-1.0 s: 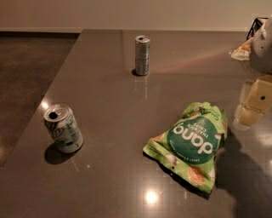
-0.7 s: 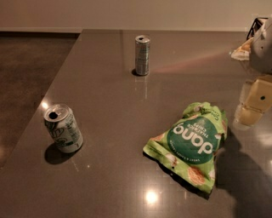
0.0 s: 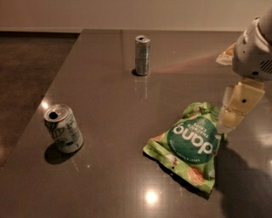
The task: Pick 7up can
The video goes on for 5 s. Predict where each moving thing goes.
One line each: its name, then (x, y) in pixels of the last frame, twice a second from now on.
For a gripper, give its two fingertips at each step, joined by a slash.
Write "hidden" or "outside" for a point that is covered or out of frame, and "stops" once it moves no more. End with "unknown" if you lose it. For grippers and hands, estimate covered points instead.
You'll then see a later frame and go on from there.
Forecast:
robot gripper: (222, 130)/(217, 61) (198, 135)/(196, 67) (172, 141)/(172, 73) (149, 146)/(151, 78) (135, 149)/(140, 81) (122, 151)/(129, 84) (102, 154)/(113, 88) (81, 155)/(96, 89) (62, 156)/(79, 89) (53, 146)/(68, 97) (50, 134)/(60, 104)

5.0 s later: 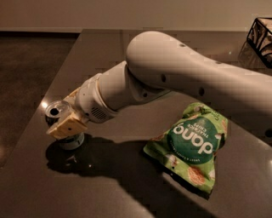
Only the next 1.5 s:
7up can: (65, 125) (77, 112) (86, 98) (91, 89)
robot gripper: (50, 134)/(60, 104) (63, 119)/(73, 90) (72, 104)/(83, 75) (76, 95)/(88, 64)

